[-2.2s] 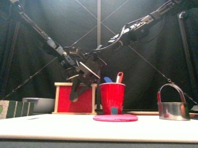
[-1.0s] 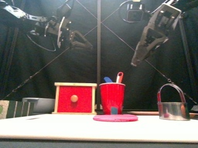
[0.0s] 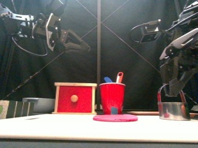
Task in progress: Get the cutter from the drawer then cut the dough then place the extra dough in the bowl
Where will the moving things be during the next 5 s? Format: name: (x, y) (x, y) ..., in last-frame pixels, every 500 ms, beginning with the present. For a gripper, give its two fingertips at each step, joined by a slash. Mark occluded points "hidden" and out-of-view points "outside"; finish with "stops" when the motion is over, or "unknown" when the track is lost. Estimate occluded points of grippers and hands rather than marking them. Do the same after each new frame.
round metal cutter with handle: (173, 104) (147, 98) (120, 92) (115, 97) (115, 99) stops
left gripper: (90, 49)/(89, 51) (84, 59)/(83, 61) (79, 69)/(78, 71) (76, 73)/(75, 75) (76, 73)/(74, 75) (83, 61)/(82, 63) (105, 66)/(103, 70) (109, 68)/(107, 72) (109, 67)/(106, 71) (107, 65)/(105, 69) (107, 82)/(105, 84)
right gripper: (171, 95)/(167, 95) (145, 90)/(144, 89) (120, 85)/(120, 84) (114, 89)/(115, 89) (114, 88)/(115, 87) (136, 61)/(127, 71) (147, 86)/(137, 97) (141, 84)/(134, 92) (133, 71)/(128, 76) (125, 74)/(123, 83) (126, 74)/(124, 83)

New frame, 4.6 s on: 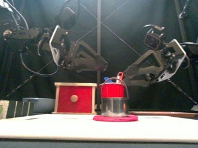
round metal cutter with handle: (115, 99) (115, 99) (115, 99) (114, 100) (114, 101) (114, 101) (114, 102) (114, 102) stops
left gripper: (107, 65)/(105, 69) (107, 86)/(105, 88) (107, 88)/(105, 90) (107, 90)/(104, 92) (107, 91)/(104, 93) (107, 93)/(104, 94) (107, 96)/(105, 97) (108, 99)/(105, 99) (109, 100)/(106, 101) stops
right gripper: (124, 74)/(122, 82) (127, 74)/(125, 83) (122, 82)/(120, 90) (118, 86)/(117, 90) (117, 88)/(117, 90) (118, 93)/(118, 94) (118, 98)/(118, 98) (118, 99)/(118, 100) (118, 100)/(118, 101) stops

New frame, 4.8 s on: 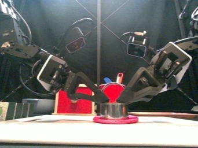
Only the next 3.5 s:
round metal cutter with handle: (114, 104) (114, 104) (114, 104) (114, 104) (115, 103) (116, 103) (117, 101) (122, 101)
flat pink dough: (116, 120) (116, 120) (116, 120) (116, 120) (116, 120) (118, 119) (118, 118) (122, 118)
left gripper: (109, 100)/(106, 101) (109, 101)/(106, 101) (109, 101)/(106, 101) (109, 101)/(106, 101) (109, 101)/(106, 102) (111, 99)/(106, 101) (110, 98)/(104, 99) (111, 84)/(108, 87)
right gripper: (117, 101)/(117, 101) (117, 101)/(117, 101) (117, 101)/(117, 101) (117, 101)/(117, 101) (117, 101)/(117, 102) (117, 100)/(120, 101) (119, 98)/(125, 100) (118, 98)/(126, 98)

